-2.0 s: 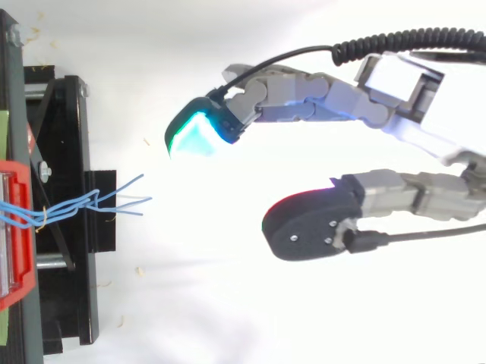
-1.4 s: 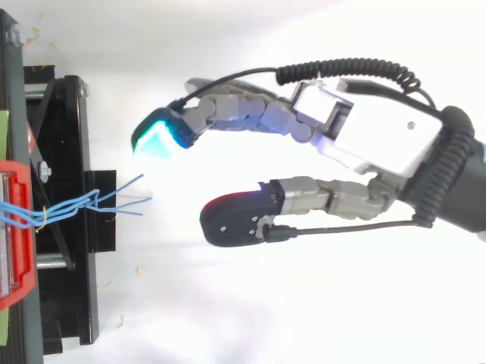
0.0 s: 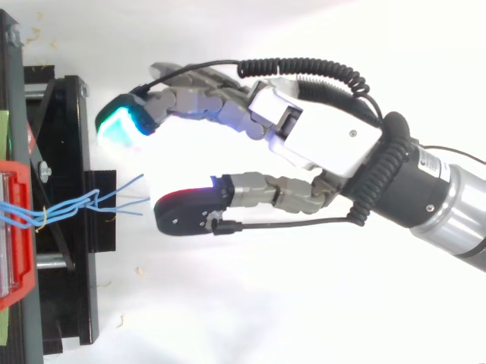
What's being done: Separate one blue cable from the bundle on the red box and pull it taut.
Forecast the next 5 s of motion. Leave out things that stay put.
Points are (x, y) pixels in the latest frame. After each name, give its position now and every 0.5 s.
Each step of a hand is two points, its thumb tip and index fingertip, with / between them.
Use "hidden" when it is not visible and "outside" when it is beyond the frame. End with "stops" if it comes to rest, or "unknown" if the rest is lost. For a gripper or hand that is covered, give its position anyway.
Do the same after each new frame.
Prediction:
blue cable bundle: (70, 206) (70, 206) (70, 206) (71, 243) (75, 233) (79, 222) (84, 211) (89, 199) (96, 182) (97, 174) (96, 170)
robot hand: (153, 198)/(112, 148) (115, 200)/(80, 169) (92, 214)/(58, 184) (82, 322)/(56, 304) (90, 301)/(67, 291) (98, 280)/(78, 278) (106, 259)/(90, 265) (115, 237)/(101, 240) (120, 204)/(110, 202) (119, 188)/(110, 184) (118, 175)/(107, 179)

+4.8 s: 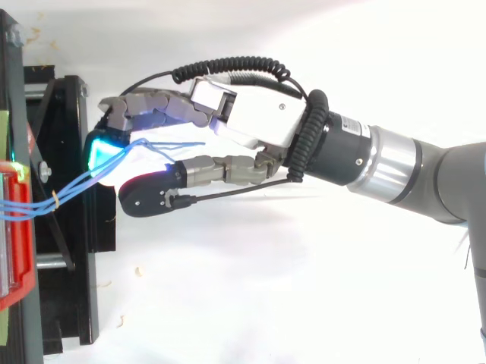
blue cable bundle: (96, 174) (97, 165) (100, 155) (103, 140) (113, 115) (118, 100) (121, 94) (125, 91) (128, 91) (131, 97) (132, 107)
robot hand: (118, 187)/(108, 183) (119, 157)/(106, 174) (124, 144)/(116, 165) (133, 124)/(128, 148) (148, 115)/(137, 119) (143, 62)/(139, 103) (142, 59)/(142, 98) (149, 69)/(149, 94) (177, 99)/(164, 88) (177, 80)/(167, 87) (169, 67)/(166, 94)

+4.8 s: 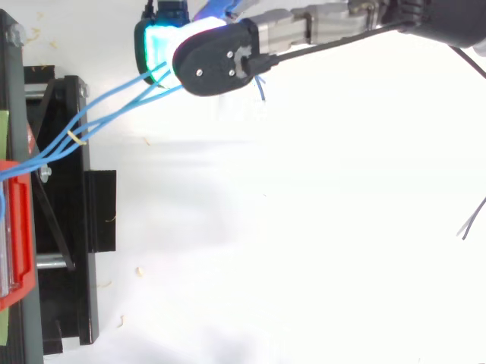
blue cable bundle: (133, 100) (130, 117) (128, 136) (129, 157) (135, 168) (135, 169) (130, 171) (123, 173) (119, 175) (123, 176) (132, 177)
robot hand: (169, 56)/(166, 87) (168, 83)/(165, 104) (169, 110)/(165, 127) (172, 138)/(167, 159) (170, 143)/(167, 172) (167, 136)/(168, 178) (174, 152)/(169, 181) (183, 173)/(169, 183) (190, 188)/(169, 185) (186, 177)/(172, 187) (178, 168)/(172, 185)

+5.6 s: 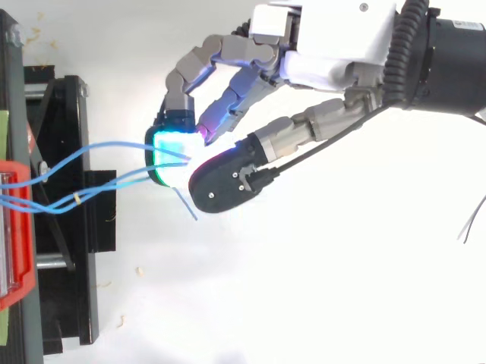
blue cable bundle: (120, 175) (124, 174) (129, 173) (133, 171) (140, 174) (132, 175) (131, 178) (136, 180) (138, 178) (137, 180) (134, 184)
robot hand: (185, 177)/(174, 186) (185, 175)/(175, 186) (184, 172)/(176, 185) (183, 170)/(178, 185) (181, 158)/(177, 182) (188, 173)/(178, 185) (194, 184)/(179, 189) (197, 181)/(183, 190) (198, 167)/(190, 185) (204, 173)/(198, 186) (211, 187)/(203, 191)

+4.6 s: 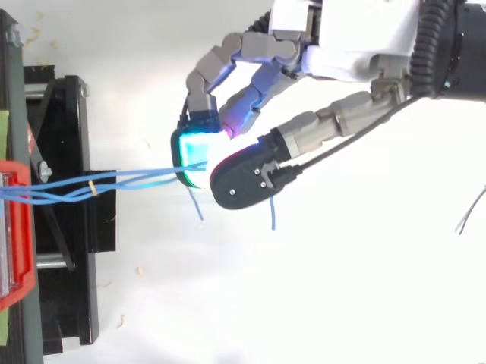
blue cable bundle: (137, 181) (133, 185) (131, 188) (134, 192) (134, 194) (132, 192) (130, 191) (136, 193) (137, 193) (137, 198) (138, 207)
robot hand: (206, 175)/(200, 187) (212, 190)/(204, 192) (220, 204)/(207, 196) (234, 218)/(208, 200) (242, 224)/(210, 202) (239, 219)/(213, 200) (236, 215)/(217, 199) (233, 209)/(214, 198) (231, 206)/(218, 198) (228, 213)/(217, 206) (229, 222)/(219, 220)

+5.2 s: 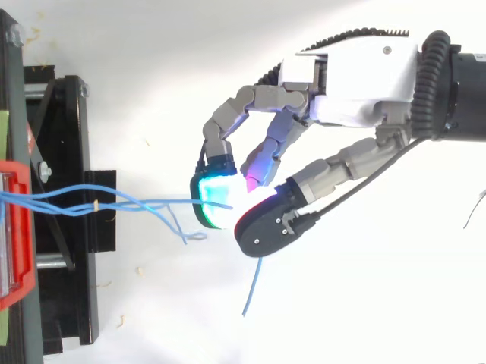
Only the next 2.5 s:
blue cable bundle: (138, 212) (129, 193) (127, 188) stops
robot hand: (231, 224)/(222, 226) (216, 193)/(202, 201) (209, 187)/(194, 192) stops

